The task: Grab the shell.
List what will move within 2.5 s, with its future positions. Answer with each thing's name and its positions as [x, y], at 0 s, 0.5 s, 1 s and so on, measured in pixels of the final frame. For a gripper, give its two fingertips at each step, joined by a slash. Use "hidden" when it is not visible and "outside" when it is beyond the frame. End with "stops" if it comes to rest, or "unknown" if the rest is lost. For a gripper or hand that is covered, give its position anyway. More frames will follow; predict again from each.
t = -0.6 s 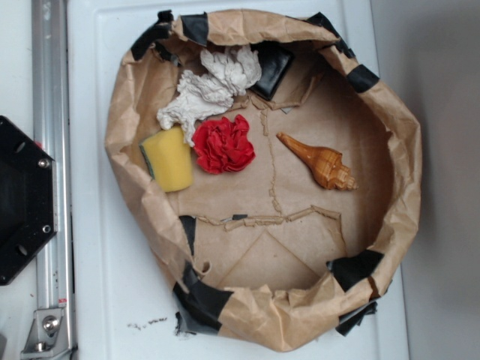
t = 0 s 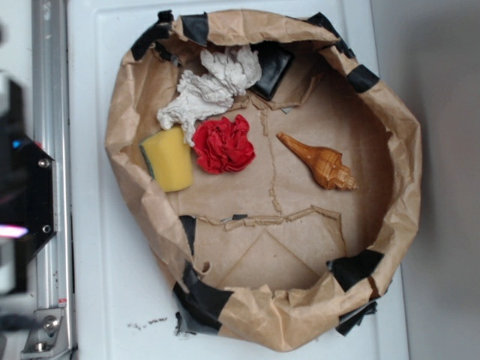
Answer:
black robot gripper: outside [225, 210]/[239, 94] [277, 219]/[304, 105] [300, 215]/[333, 116] [325, 218]/[347, 124] [324, 220]/[331, 120]

